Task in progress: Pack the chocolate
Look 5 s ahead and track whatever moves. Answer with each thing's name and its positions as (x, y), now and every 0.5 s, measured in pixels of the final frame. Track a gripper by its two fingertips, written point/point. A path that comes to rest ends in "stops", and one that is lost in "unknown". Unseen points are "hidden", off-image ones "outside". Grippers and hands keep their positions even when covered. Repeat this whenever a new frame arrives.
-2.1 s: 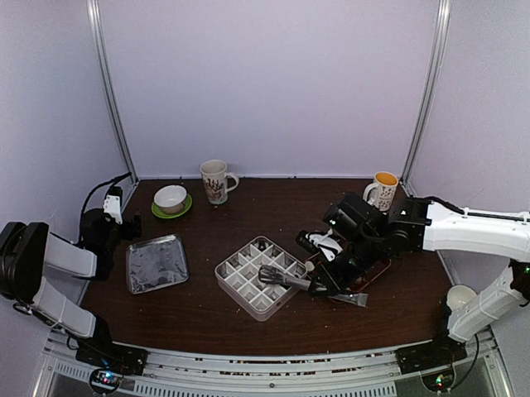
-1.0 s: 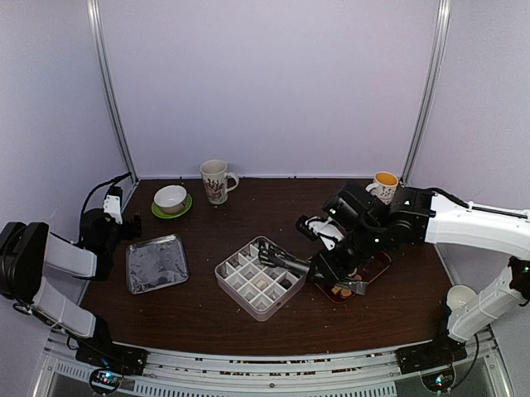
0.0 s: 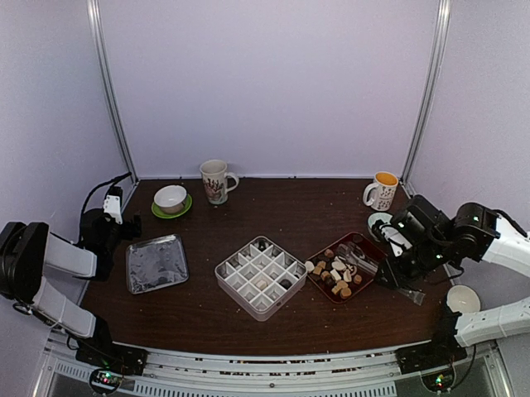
metal tongs: (377, 272) (383, 277) (383, 282) (381, 285) (377, 286) (376, 288) (377, 283) (374, 273) (358, 277) (341, 285) (326, 293)
white chocolate piece: (347, 275) (347, 275) (347, 275) (347, 275) (347, 275) (347, 274) (348, 269) (339, 256) (314, 262) (297, 273) (281, 284)
robot's right gripper: (376, 280)/(386, 276) (381, 284)/(391, 280) (382, 291)/(393, 286) (377, 294)/(389, 290) (375, 290)/(387, 286) (373, 296)/(384, 292) (376, 289)/(382, 287) (373, 279)/(378, 277) (357, 286)/(361, 284) (330, 291)/(334, 289) (323, 302)/(328, 299)

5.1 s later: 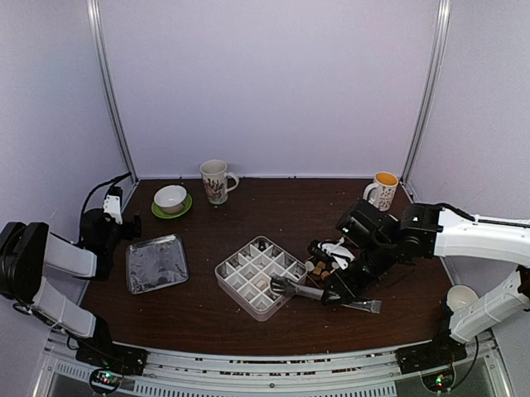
metal tongs: (321, 295) (323, 287) (325, 278) (338, 258) (354, 250) (364, 244) (367, 249) (371, 260) (375, 263) (379, 261) (379, 266)
robot's right gripper: (323, 303)/(328, 299) (321, 301)/(328, 295) (325, 287)/(333, 281) (339, 264)/(348, 258) (354, 259)/(364, 255) (364, 255)/(375, 252) (364, 255)/(376, 252) (366, 268)/(378, 264) (377, 270)/(389, 268) (377, 265)/(389, 264) (376, 273)/(388, 271)

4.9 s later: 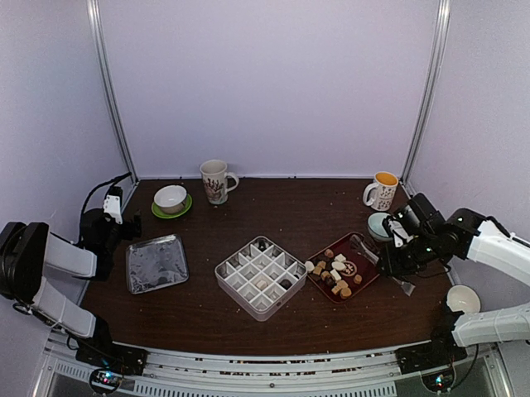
metal tongs: (380, 264) (378, 271) (375, 275) (371, 273) (370, 272) (371, 267) (373, 260) (364, 255) (333, 257) (296, 265) (265, 277)
white square chocolate: (340, 259) (340, 259) (340, 259) (340, 259) (340, 259) (343, 255) (345, 250) (331, 245) (290, 243) (252, 250) (226, 264)
robot's right gripper: (377, 269)/(389, 268) (374, 277)/(386, 276) (370, 280)/(382, 278) (368, 277)/(380, 274) (367, 277)/(378, 273) (370, 277)/(381, 272) (372, 264)/(380, 261) (368, 261)/(375, 258) (334, 264)/(339, 261) (295, 271)/(300, 268) (264, 286)/(270, 282)

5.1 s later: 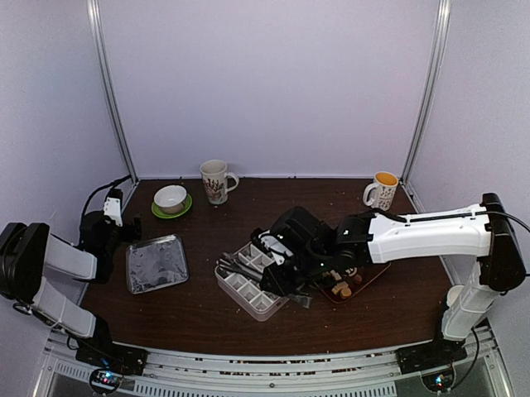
metal tongs: (261, 279) (259, 275) (270, 267) (286, 256) (313, 254) (360, 274) (364, 276) stops
robot's right gripper: (262, 286)/(268, 282) (259, 283)/(268, 278) (259, 284)/(269, 277) (269, 269)/(280, 262) (315, 265)/(325, 258) (360, 283)/(370, 277) (372, 288)/(382, 282) (365, 284)/(375, 278) (364, 280)/(375, 274) stops

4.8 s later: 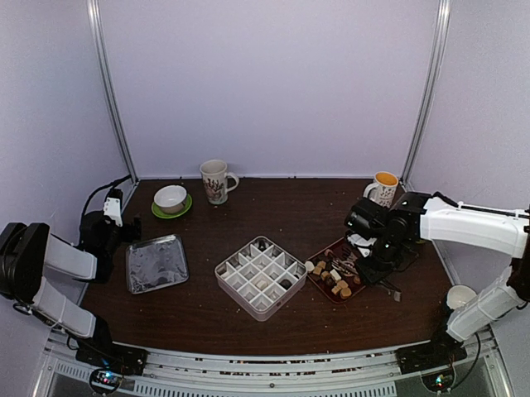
metal tongs: (364, 275) (366, 276) (367, 274) (365, 269) (364, 268) (370, 265) (371, 264) (368, 265) (359, 271) (328, 273) (297, 276)
white oval chocolate: (338, 265) (338, 265) (337, 262) (339, 261) (339, 260) (344, 258) (346, 256) (344, 257) (334, 259) (298, 260) (261, 261)
robot's right gripper: (363, 282)/(375, 274) (365, 283)/(376, 276) (366, 282)/(377, 275) (364, 276)/(377, 269) (362, 274)/(375, 268) (369, 270)/(383, 264) (369, 268)/(382, 262) (367, 272)/(380, 267) (366, 274)/(374, 272) (353, 260)/(359, 258) (306, 276)/(312, 273)

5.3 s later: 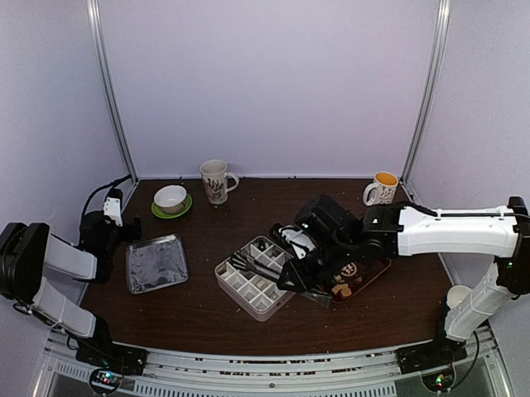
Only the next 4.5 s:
metal tongs: (276, 277) (268, 281) (266, 285) (268, 285) (290, 264) (330, 255) (358, 267) (373, 283) (378, 295) (378, 294)
white oval chocolate: (236, 261) (230, 265) (232, 276) (234, 285) stops
robot's right gripper: (279, 286)/(285, 283) (265, 291)/(272, 287) (268, 296)/(276, 291) (268, 296)/(280, 289) (284, 271)/(296, 264) (335, 265)/(347, 258) (361, 273)/(373, 266) (372, 291)/(384, 284) (376, 302)/(387, 296) (376, 301)/(388, 295)

